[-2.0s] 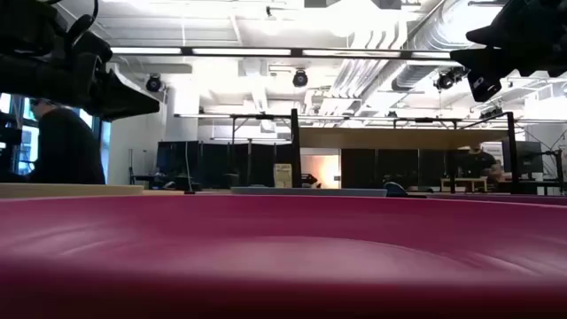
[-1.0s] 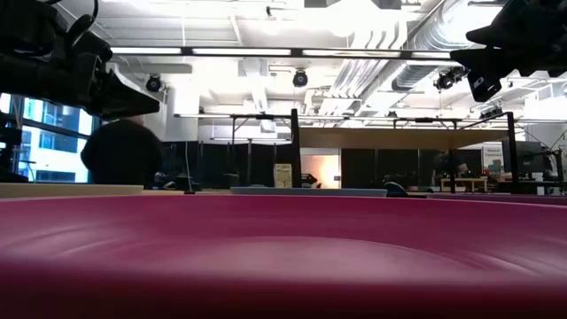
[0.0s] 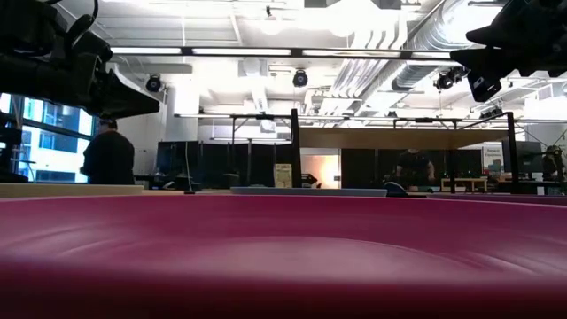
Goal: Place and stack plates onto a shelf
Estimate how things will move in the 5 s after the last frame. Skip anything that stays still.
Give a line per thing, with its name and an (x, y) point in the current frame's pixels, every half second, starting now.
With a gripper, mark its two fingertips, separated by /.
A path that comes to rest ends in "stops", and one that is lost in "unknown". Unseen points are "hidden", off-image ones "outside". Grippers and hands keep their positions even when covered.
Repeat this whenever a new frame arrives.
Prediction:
robot's left gripper: (159, 108)/(159, 105) (159, 108)/(159, 105) (160, 104)/(161, 98) (161, 88)/(162, 80) (158, 56)/(157, 44) (160, 19)/(158, 6) outside outside (180, 2)/outside (175, 6)/outside (171, 11)/outside
robot's right gripper: (466, 40)/(453, 56) (466, 40)/(453, 56) (451, 51)/(443, 65) (442, 55)/(437, 70) (441, 36)/(437, 53) (449, 6)/(441, 26) outside outside (456, 37)/(460, 53) (460, 80)/(471, 92) (467, 141)/(481, 145)

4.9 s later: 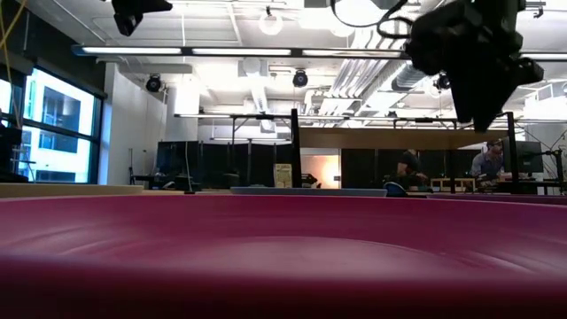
purple plate: (519, 206) (519, 206) (519, 206) (519, 206) (521, 206) (525, 202) (512, 184) (498, 161) (475, 128) (436, 92) (413, 78)
robot's left gripper: (172, 8)/outside (165, 21)/(163, 8) stops
robot's right gripper: (465, 129)/(478, 134) (474, 181)/(486, 180) (472, 201)/(485, 198) (476, 212)/(489, 207) (482, 211)/(485, 209) (494, 211)/(494, 211) (465, 184)/(465, 184) (448, 141)/(448, 141) (434, 72)/(434, 72) (395, 36)/(395, 36) (381, 53)/(381, 53)

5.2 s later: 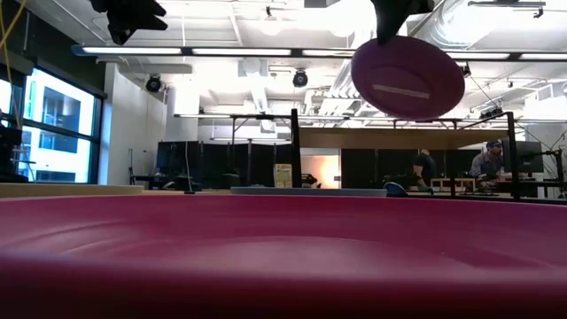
purple plate: (408, 78) (404, 81) (416, 96) (428, 112) (435, 118) (437, 119) stops
robot's left gripper: (168, 28)/(167, 18) (176, 40)/(176, 31) (181, 44)/(181, 35) (183, 48)/(184, 40) (183, 48)/(184, 39) (183, 49)/(184, 39) (183, 49)/(184, 39) (183, 49)/(184, 39) (201, 44)/(202, 35) (233, 74)/(236, 65) (241, 122)/(247, 115)
robot's right gripper: (383, 47)/(383, 47) (387, 61)/(387, 61) (414, 96)/(414, 96) (416, 110)/(416, 110) (417, 113)/(417, 113) (421, 113)/(421, 113) (419, 115)/(419, 114) (412, 109)/(414, 108) (388, 79)/(391, 80) (377, 47)/(381, 50) (380, 41)/(384, 44)

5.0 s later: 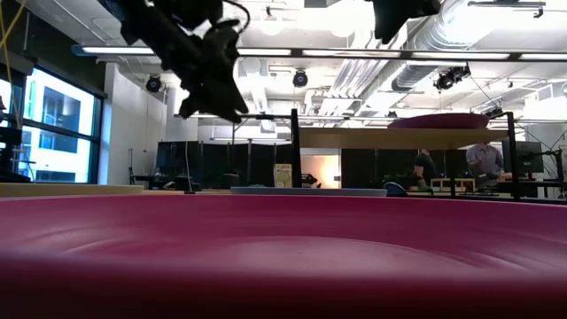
blue-grey plate: (308, 195) (308, 195) (308, 195) (305, 195) (296, 195) (282, 185) (279, 137) (263, 82) (247, 69) (245, 67) (243, 65)
robot's left gripper: (241, 122)/(247, 115) (238, 159)/(245, 153) (236, 188)/(243, 183) (241, 202)/(248, 197) (245, 199)/(248, 197) (246, 198)/(247, 198) (254, 149)/(254, 149) (238, 107)/(238, 107) (231, 83)/(231, 83) (226, 76)/(226, 76) (225, 78)/(225, 78)
robot's right gripper: (380, 41)/(384, 44) (378, 34)/(383, 37) (377, 35)/(382, 38) (376, 35)/(381, 38) (376, 35)/(381, 38) (376, 35)/(381, 38) (376, 35)/(381, 38) (366, 33)/(374, 38) (329, 19)/(338, 28) (312, 42)/(321, 50) (300, 51)/(309, 60)

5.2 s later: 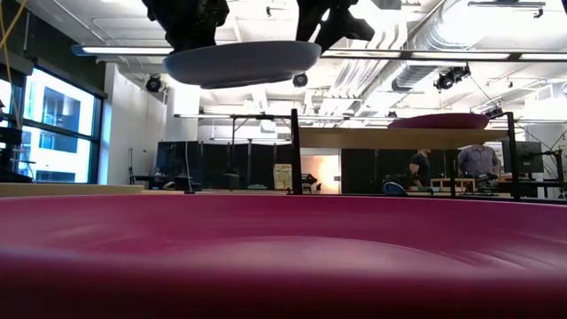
blue-grey plate: (242, 65) (244, 67) (247, 69) (266, 80) (301, 65) (338, 53) (375, 58) (393, 66) (423, 74) (439, 90) (436, 97)
robot's left gripper: (225, 78)/(225, 78) (228, 76)/(228, 76) (228, 76)/(228, 75) (229, 73)/(231, 69) (237, 44)/(239, 37) (234, 41)/(237, 33) (234, 43)/(237, 37) (232, 51)/(235, 45) stops
robot's right gripper: (300, 53)/(310, 61) (297, 66)/(306, 72) (304, 70)/(304, 70) (320, 75)/(320, 75) (351, 58)/(351, 58) (375, 48)/(375, 48) (406, 51)/(406, 51) (423, 57)/(423, 57) (461, 69)/(461, 69) (480, 85)/(480, 85) (475, 101)/(475, 101)

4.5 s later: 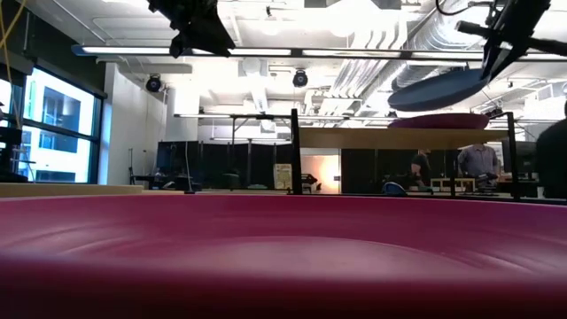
purple plate: (439, 123) (438, 123) (438, 123) (435, 123) (432, 123) (429, 122) stops
blue-grey plate: (439, 90) (436, 97) (434, 105) (431, 109) (431, 110) (428, 110) (428, 109) (426, 113) (426, 114) stops
robot's left gripper: (230, 55)/(234, 49) (230, 55)/(234, 49) (230, 55)/(234, 49) (230, 55)/(234, 49) (230, 55)/(234, 49) (230, 55)/(234, 49) (230, 55)/(234, 49) (230, 55)/(234, 49) (230, 55)/(234, 49) (228, 57)/(232, 51) (186, 86)/(188, 81)
robot's right gripper: (480, 85)/(480, 85) (475, 101)/(475, 101) (476, 101)/(476, 101) (473, 106)/(473, 106) (472, 107)/(472, 107) (469, 107)/(469, 107) (468, 106)/(468, 106) (464, 105)/(466, 106) (465, 106)/(472, 108) (449, 97)/(455, 100) (435, 78)/(440, 83)

